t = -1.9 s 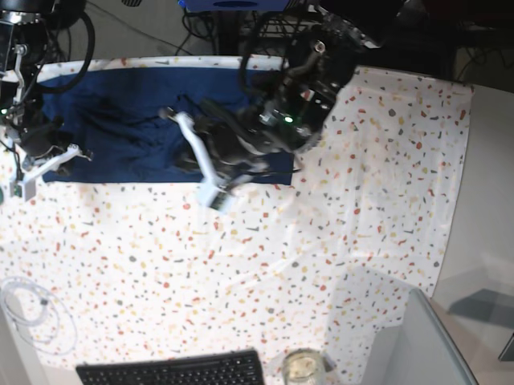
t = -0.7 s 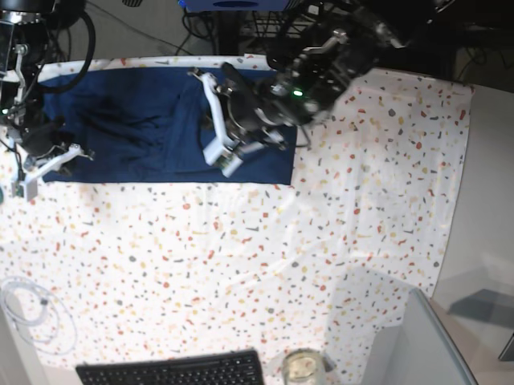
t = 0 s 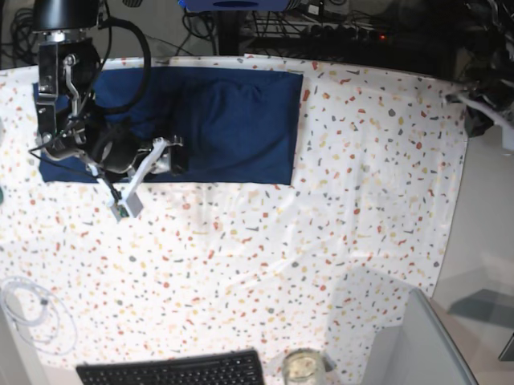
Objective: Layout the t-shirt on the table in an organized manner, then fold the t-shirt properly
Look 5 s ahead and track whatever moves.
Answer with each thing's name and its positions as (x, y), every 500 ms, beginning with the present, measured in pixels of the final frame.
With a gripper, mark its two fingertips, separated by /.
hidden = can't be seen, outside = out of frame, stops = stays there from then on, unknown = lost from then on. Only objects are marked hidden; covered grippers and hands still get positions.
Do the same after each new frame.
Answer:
robot's left gripper: (468, 133)/(468, 133) (478, 99)/(477, 99) (477, 103)/(477, 103) (477, 103)/(477, 103) (477, 103)/(477, 103) (478, 105)/(477, 105) (478, 105)/(477, 105) (453, 115)/(453, 115) (329, 146)/(329, 146) (261, 143)/(261, 143) (258, 141)/(258, 141)
robot's right gripper: (183, 174)/(156, 178) (182, 165)/(167, 166) (169, 154)/(168, 154) (165, 166)/(164, 166) (176, 118)/(145, 127) (199, 97)/(169, 107) (181, 102)/(180, 102) (174, 85)/(173, 86) (176, 84)/(172, 85) (100, 131)/(100, 131) (82, 140)/(81, 140)

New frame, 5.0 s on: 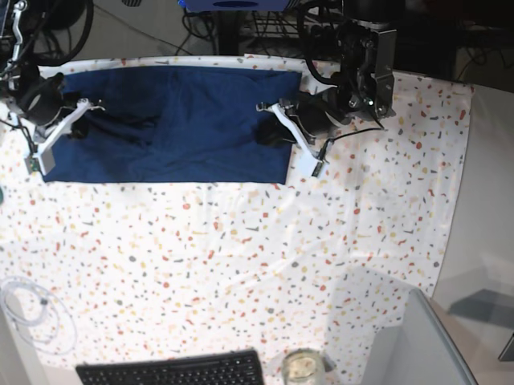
navy blue t-shirt: (166, 125) (166, 125) (166, 125) (166, 125) (166, 125) (164, 125) (164, 124) (170, 125) (183, 124) (191, 123) (197, 122)
robot's left gripper: (258, 141)/(258, 141) (352, 158)/(352, 158) (420, 138)/(420, 138) (362, 137)/(362, 137) (322, 134)/(322, 134) (275, 139)/(275, 139) (268, 138)/(268, 138) (260, 139)/(260, 139) (229, 140)/(229, 140) (257, 143)/(257, 143) (275, 123)/(275, 123)
robot's right gripper: (82, 140)/(81, 140) (54, 145)/(23, 140) (44, 145)/(19, 130) (56, 139)/(32, 126) (81, 122)/(52, 113) (97, 126)/(69, 119) (90, 129)/(83, 127) (89, 139)/(85, 140) (155, 130)/(152, 132) (183, 139)/(179, 140) (201, 132)/(197, 133)

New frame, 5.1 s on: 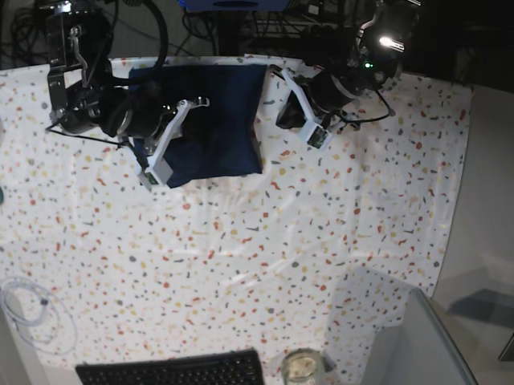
robot's left gripper: (280, 123)/(280, 123) (398, 124)/(398, 124) (446, 122)/(446, 122) (450, 122)/(449, 122) (449, 123)/(449, 123) (420, 132)/(420, 132) (323, 133)/(323, 133) (282, 126)/(245, 115) (259, 119)/(236, 110) (245, 125)/(233, 120) (235, 133)/(230, 129)
robot's right gripper: (201, 135)/(197, 136) (248, 121)/(211, 132) (293, 105)/(256, 125) (198, 146)/(182, 152) (194, 109)/(193, 109) (262, 81)/(261, 81) (131, 166)/(130, 166) (104, 166)/(103, 166) (104, 166)/(103, 166) (81, 174)/(80, 174) (58, 162)/(57, 162)

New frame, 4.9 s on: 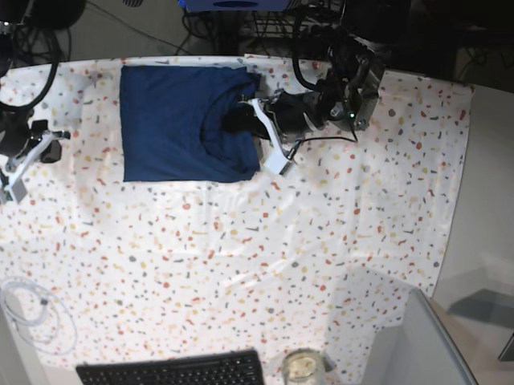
navy blue t-shirt: (190, 124) (220, 134) (212, 138) (204, 142) (198, 146) (198, 151) (199, 156) stops
robot's left gripper: (230, 130)/(225, 128) (251, 159)/(248, 153) (218, 191)/(219, 183) (188, 188)/(189, 181) (197, 188)/(199, 180) (197, 191)/(199, 184) (195, 223)/(203, 187) (183, 260)/(195, 215) (286, 221)/(286, 221) (382, 62)/(382, 62) outside
robot's right gripper: (57, 162)/(57, 162) (58, 162)/(57, 162) (64, 139)/(63, 139) (85, 118)/(85, 118) (85, 118)/(85, 118) (85, 118)/(85, 118) (84, 119)/(84, 119) (84, 119)/(84, 119) (45, 130)/(45, 130) (25, 38)/(25, 38) outside

